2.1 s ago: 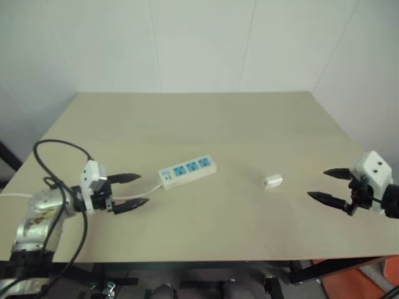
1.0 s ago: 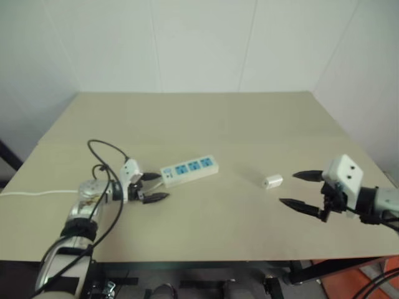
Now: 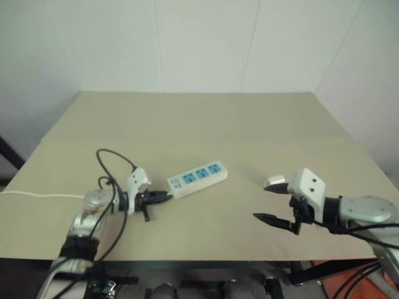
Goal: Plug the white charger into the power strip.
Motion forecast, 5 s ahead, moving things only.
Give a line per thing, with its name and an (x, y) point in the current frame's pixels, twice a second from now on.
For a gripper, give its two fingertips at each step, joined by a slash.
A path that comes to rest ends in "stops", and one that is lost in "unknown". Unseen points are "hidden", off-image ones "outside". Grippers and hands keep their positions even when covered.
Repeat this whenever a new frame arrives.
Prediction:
white power strip with blue sockets: (198, 180) (197, 183) (197, 183) (198, 183) (199, 183) (198, 183) (198, 183) (200, 187) (207, 195) (210, 198) (210, 199)
left gripper: (169, 192)/(173, 196) (170, 196)/(174, 202) (170, 189)/(178, 202) (168, 179)/(178, 197) (170, 173)/(180, 193) (174, 175)/(184, 193) (178, 178)/(188, 193) (180, 181)/(188, 197) (185, 186)/(191, 204) (188, 189)/(194, 208) (187, 190)/(193, 209)
right gripper: (263, 189)/(252, 214) (259, 189)/(249, 214) (259, 189)/(249, 214) (262, 188)/(251, 214) (265, 188)/(253, 213) (266, 188)/(254, 212) (267, 188)/(255, 212) (268, 178)/(261, 205) (265, 168)/(270, 192) (268, 171)/(279, 193) (269, 175)/(278, 194)

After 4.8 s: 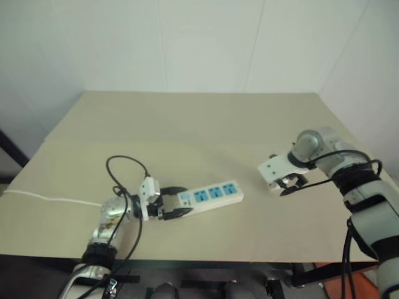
white power strip with blue sockets: (210, 198) (209, 199) (209, 199) (210, 208) (212, 214) stops
white charger: (278, 184) (276, 184) (263, 168) (224, 162) (207, 174) (201, 192) (201, 194) (201, 196) (201, 197) (201, 201) (201, 202)
left gripper: (188, 189)/(193, 209) (187, 190)/(193, 210) (186, 191)/(192, 211) (188, 196)/(190, 218) (189, 200)/(190, 222) stops
right gripper: (269, 173)/(280, 196) (269, 179)/(274, 191) (255, 166)/(259, 176) (225, 151)/(221, 159) (209, 161)/(205, 170) (200, 180)/(198, 190) (200, 182)/(198, 193) (200, 184)/(198, 195) (199, 186)/(198, 197) (199, 190)/(198, 200) (199, 191)/(198, 201)

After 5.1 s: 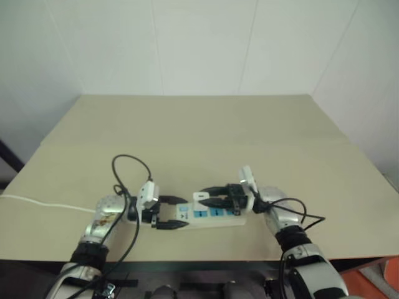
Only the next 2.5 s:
left gripper: (188, 202)/(190, 224) (188, 203)/(189, 225) (187, 204)/(189, 226) (188, 203)/(190, 226) (181, 198)/(183, 226) (144, 194)/(143, 225)
right gripper: (199, 191)/(198, 201) (198, 193)/(197, 204) (198, 194)/(197, 207) (200, 191)/(201, 214) (212, 184)/(212, 210) (242, 168)/(241, 195)

